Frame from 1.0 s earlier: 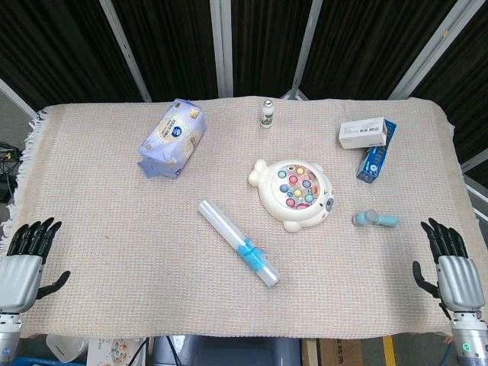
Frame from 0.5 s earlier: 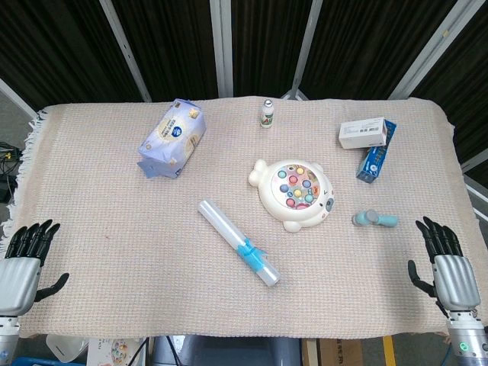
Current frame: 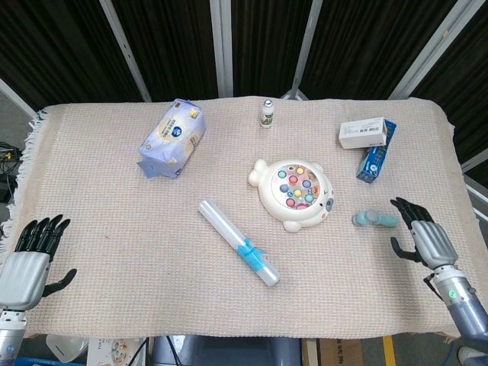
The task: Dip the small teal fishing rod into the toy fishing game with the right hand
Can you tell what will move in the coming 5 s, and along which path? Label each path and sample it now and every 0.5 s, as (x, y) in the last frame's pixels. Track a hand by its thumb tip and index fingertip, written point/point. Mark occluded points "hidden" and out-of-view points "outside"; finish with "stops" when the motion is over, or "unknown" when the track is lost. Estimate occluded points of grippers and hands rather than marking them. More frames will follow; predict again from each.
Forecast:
small teal toy fishing rod: (374, 219) (374, 219) (374, 219) (374, 219) (374, 219) (373, 219) (372, 219) (367, 215) (349, 201) (324, 190) (318, 190)
right robot hand: (393, 238)/(390, 201) (377, 225)/(374, 191) (377, 226)/(372, 200) (376, 225)/(371, 209) (374, 223)/(372, 210) (372, 223)/(370, 210) (369, 223)/(369, 211) (365, 219)/(366, 206) (348, 206)/(347, 192) (326, 195)/(324, 181) (320, 194)/(316, 180)

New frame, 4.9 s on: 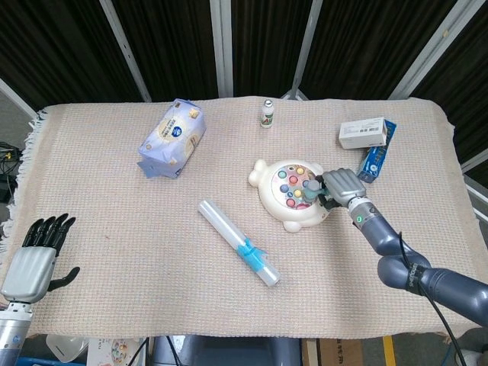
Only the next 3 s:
small teal toy fishing rod: (318, 191) (319, 185) (319, 191) (338, 189) (366, 210) (374, 218) (375, 220)
right robot hand: (320, 195)/(316, 181) (320, 191)/(316, 177) (321, 196)/(318, 181) (338, 195)/(336, 181) (364, 215)/(364, 202) (372, 222)/(369, 208) (372, 230)/(367, 208)

